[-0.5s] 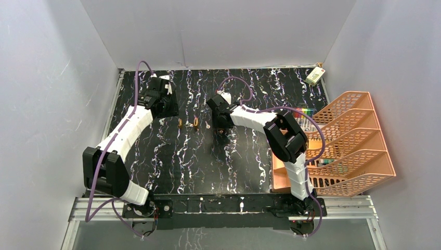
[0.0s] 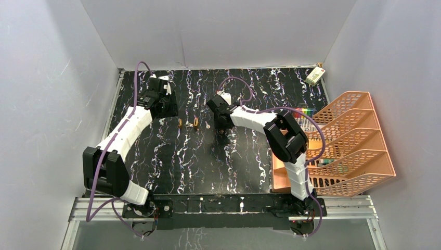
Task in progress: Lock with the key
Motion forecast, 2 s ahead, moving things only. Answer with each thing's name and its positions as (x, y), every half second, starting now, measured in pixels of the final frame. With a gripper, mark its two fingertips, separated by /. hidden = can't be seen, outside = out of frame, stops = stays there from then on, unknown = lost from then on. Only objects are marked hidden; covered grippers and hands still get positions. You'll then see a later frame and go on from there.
brass padlock with long shackle: (221, 131) (217, 127) (215, 128) (215, 136) (214, 137)
robot's left gripper: (167, 115)/(176, 113) (172, 110)/(185, 111) (198, 122)/(200, 136) (201, 125)/(200, 138) (205, 126)/(203, 138)
robot's right gripper: (219, 128)/(224, 128) (219, 135)/(224, 133) (217, 136)/(220, 132) (218, 142)/(220, 138) (217, 142)/(218, 139)

